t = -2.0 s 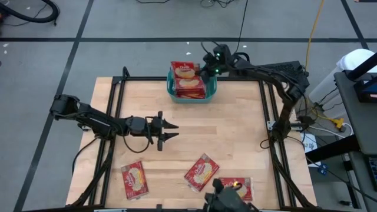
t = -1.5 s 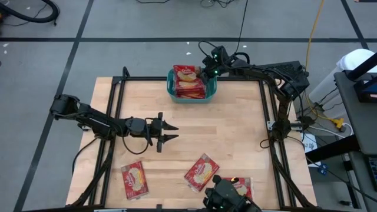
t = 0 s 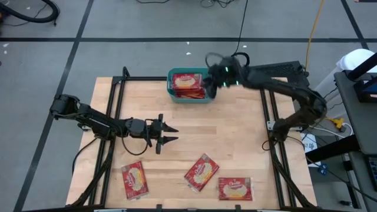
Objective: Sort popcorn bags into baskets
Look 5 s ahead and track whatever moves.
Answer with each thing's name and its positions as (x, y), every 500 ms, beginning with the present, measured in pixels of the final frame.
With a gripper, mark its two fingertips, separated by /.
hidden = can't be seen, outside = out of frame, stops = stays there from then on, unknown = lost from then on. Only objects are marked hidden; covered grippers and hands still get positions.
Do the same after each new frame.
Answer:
red popcorn bag: (201, 173) (201, 173) (201, 173) (198, 170) (192, 165) (186, 161) (186, 161) (188, 160) (188, 144) (186, 126) (183, 108)
robot's left gripper: (179, 132)/(179, 138) (177, 142)/(176, 149) (186, 157)/(183, 169) (193, 165)/(191, 174) (180, 142)/(180, 148) (175, 144)/(173, 150) (177, 145)/(174, 154) (178, 149)/(178, 149) (175, 135)/(175, 135) (168, 126)/(168, 126) (167, 107)/(167, 107)
robot's right gripper: (200, 84)/(202, 80) (204, 123)/(205, 118) (203, 133)/(205, 128) (203, 131)/(205, 127) (204, 131)/(206, 127) (205, 132)/(207, 128) (205, 133)/(207, 129) stops

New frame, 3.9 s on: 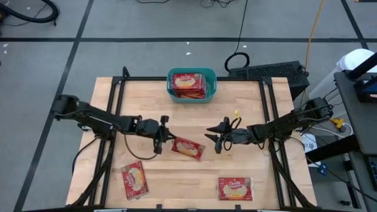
red popcorn bag: (188, 148) (186, 130) (184, 112) (182, 96) (184, 87) (185, 78) (186, 79) stops
robot's left gripper: (177, 138)/(177, 138) (169, 127)/(169, 127) (167, 111)/(167, 111) (166, 88)/(166, 88) (170, 74)/(170, 74) (173, 71)/(173, 71) (169, 69)/(170, 72) (168, 73)/(170, 76) (176, 101)/(177, 104) (179, 124)/(179, 128) (178, 127)/(178, 131)
robot's right gripper: (205, 134)/(207, 129) (205, 135)/(206, 131) (205, 135)/(207, 131) (203, 137)/(205, 133) (203, 137)/(205, 132) (202, 136)/(204, 132) (202, 136)/(204, 131) (202, 138)/(204, 134) (213, 164)/(215, 159) (240, 187)/(240, 181) (248, 186)/(248, 179)

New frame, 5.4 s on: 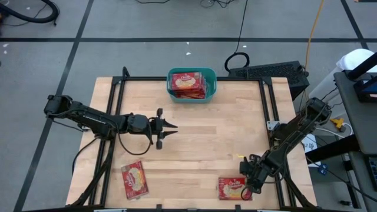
red popcorn bag: (235, 188) (232, 189) (224, 178) (215, 154) (210, 141) (211, 138) (203, 131) (200, 130) (197, 119) (194, 104) (190, 88)
robot's left gripper: (178, 128)/(178, 132) (178, 128)/(178, 132) (179, 131)/(179, 135) (188, 137)/(188, 143) (198, 140)/(198, 151) (199, 139)/(199, 140) (189, 130)/(189, 131) (187, 127)/(187, 128) (187, 122)/(187, 127) (172, 111)/(175, 122) (166, 124)/(168, 131)
robot's right gripper: (248, 184)/(248, 176) (245, 182)/(245, 182) (230, 165)/(230, 165) (220, 138)/(220, 138) (216, 127)/(216, 127) (217, 126)/(217, 126) (217, 125)/(220, 118) (207, 133)/(209, 124) (204, 127)/(204, 127) (204, 118)/(205, 118) (200, 87)/(200, 87)

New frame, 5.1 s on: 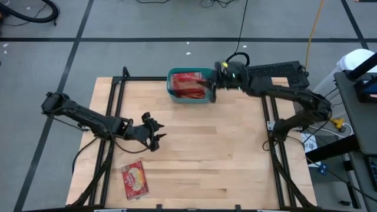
red popcorn bag: (187, 84) (187, 69) (190, 71) (192, 76) (192, 79) (191, 79) stops
red popcorn bag: (135, 180) (135, 180) (135, 180) (135, 180) (135, 180) (135, 180) (135, 180) (135, 180) (135, 180) (134, 183) (148, 164)
robot's left gripper: (164, 126)/(167, 134) (164, 130)/(166, 138) (166, 133)/(168, 140) (166, 133)/(168, 140) (166, 133)/(167, 140) (165, 134)/(167, 141) (159, 136)/(161, 143) (143, 150)/(143, 160) (137, 156)/(137, 168) (141, 165)/(141, 165) (156, 149)/(156, 149)
robot's right gripper: (198, 82)/(198, 81) (194, 67)/(194, 67) (196, 68)/(197, 67) (195, 62)/(197, 59) (188, 79)/(189, 77) (188, 81)/(188, 81) (182, 82)/(182, 82) (183, 127)/(183, 126) (188, 147)/(188, 147) (186, 143)/(186, 142) (186, 138)/(187, 137)

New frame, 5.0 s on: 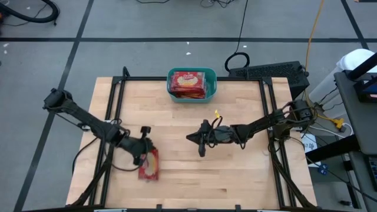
red popcorn bag: (148, 164) (160, 149) (158, 147) (160, 145) (163, 142) (170, 137) (181, 128) (183, 122) (184, 120) (184, 103) (184, 82)
robot's left gripper: (156, 149)/(156, 149) (166, 134)/(166, 134) (166, 134)/(166, 134) (167, 133)/(167, 133) (170, 133)/(170, 133) (165, 121)/(166, 128) (160, 121)/(162, 128) (165, 120)/(167, 132) (172, 121)/(173, 129) (175, 118)/(175, 119) (172, 89)/(172, 90)
robot's right gripper: (186, 138)/(187, 137) (171, 145)/(172, 140) (163, 142)/(165, 136) (168, 142)/(171, 136) (166, 139)/(168, 135) (172, 133)/(173, 132) (187, 125)/(187, 125) (191, 122)/(192, 121) (192, 121)/(192, 120) (193, 118)/(193, 115) (202, 115)/(205, 110)

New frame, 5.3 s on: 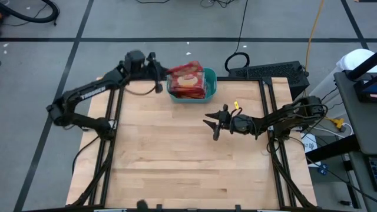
red popcorn bag: (184, 69) (184, 70) (184, 72) (184, 73) (183, 74) (184, 76) (186, 78) (187, 80) stops
robot's left gripper: (172, 72)/(172, 73) (173, 69)/(174, 70) (173, 70)/(173, 71) (173, 71)/(173, 73) (172, 66)/(174, 70) (180, 67)/(181, 70) (188, 77)/(188, 79) (190, 83)/(190, 85) (190, 81)/(190, 83) (188, 95)/(188, 97) (185, 96)/(185, 98)

